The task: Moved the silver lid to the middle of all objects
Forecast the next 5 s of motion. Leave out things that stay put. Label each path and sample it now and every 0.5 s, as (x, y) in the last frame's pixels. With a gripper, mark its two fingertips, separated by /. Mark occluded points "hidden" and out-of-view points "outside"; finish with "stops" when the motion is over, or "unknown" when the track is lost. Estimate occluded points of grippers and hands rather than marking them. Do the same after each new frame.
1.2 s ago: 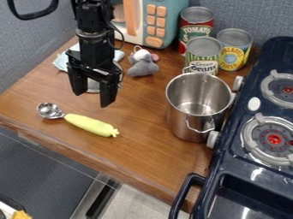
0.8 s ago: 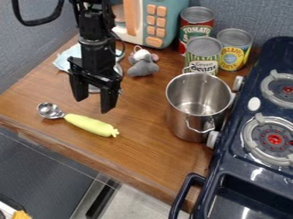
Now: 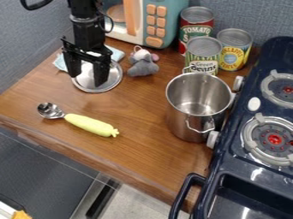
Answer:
silver pot lid: (97, 75) (97, 75) (97, 75) (97, 75) (98, 79) (100, 82) (110, 81) (120, 80) (122, 84) (122, 89) (122, 95)
black robot gripper: (75, 76)/(99, 85) (77, 72)/(99, 80) (85, 72)/(101, 78) (94, 71)/(104, 76) (96, 75)/(104, 79) (99, 78)/(107, 83) (109, 77)/(117, 82) (119, 75)/(128, 81) (121, 79)/(129, 85) (121, 85)/(129, 90) (120, 90)/(129, 95)

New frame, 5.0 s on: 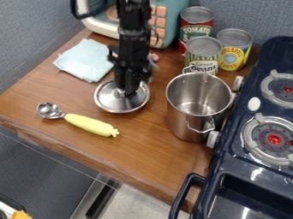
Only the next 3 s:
silver pot lid: (122, 95) (120, 97) (118, 99) stops
black robot gripper: (120, 90)/(129, 95) (116, 89)/(128, 96) (112, 88)/(128, 97) (105, 84)/(124, 95) (95, 79)/(118, 91) (85, 73)/(112, 87) (79, 70)/(109, 84)

